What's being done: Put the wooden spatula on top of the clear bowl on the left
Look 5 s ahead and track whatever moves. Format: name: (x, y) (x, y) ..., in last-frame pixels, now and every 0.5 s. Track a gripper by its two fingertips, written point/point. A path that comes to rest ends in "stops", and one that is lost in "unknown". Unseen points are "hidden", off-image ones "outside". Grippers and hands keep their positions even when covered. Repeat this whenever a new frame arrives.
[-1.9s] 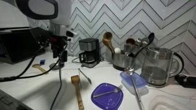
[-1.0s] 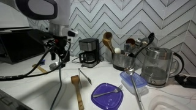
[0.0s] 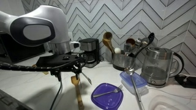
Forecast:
wooden spatula: (77, 91) (77, 91) (77, 91) (77, 91) (77, 91) (77, 91) (78, 91) (78, 91) (73, 87) (69, 79) (75, 70)
gripper: (77, 79)/(61, 80) (79, 80)/(64, 83) (79, 82)/(64, 85) (82, 86)/(66, 90) (82, 89)/(72, 92) (82, 91)/(75, 93) (82, 93)/(76, 94) (81, 92)/(77, 93) (75, 89)/(71, 90) (72, 81)/(67, 82) (78, 70)/(73, 71)

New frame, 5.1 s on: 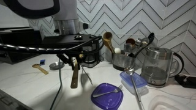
wooden spatula: (76, 68) (86, 66) (101, 60) (115, 58) (130, 64) (136, 72) (138, 77) (141, 80) (142, 80) (142, 81) (142, 82)
gripper: (79, 69)/(74, 70) (90, 66)/(85, 67) (103, 62)/(99, 63) (118, 60)/(113, 62) (133, 67)/(129, 68) (140, 73)/(135, 74) (140, 78)/(135, 79) (143, 81)/(138, 81) (145, 81)/(140, 81) (146, 82)/(142, 82) (146, 83)/(141, 83)

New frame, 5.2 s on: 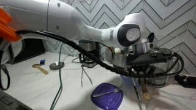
wooden spatula: (142, 83) (142, 83) (141, 82) (140, 82) (139, 82) (137, 81) stops
long metal spoon: (133, 82) (133, 82) (134, 82) (134, 82) (133, 82) (130, 82) stops
gripper: (145, 84)/(140, 84) (145, 84)/(140, 84) (144, 84)/(140, 84) (142, 84)/(138, 84) (141, 83)/(137, 84) (144, 82)/(133, 83) (146, 78)/(133, 79) (146, 73)/(131, 75) (130, 70)/(114, 69) (111, 66)/(96, 63) (104, 69)/(88, 65)

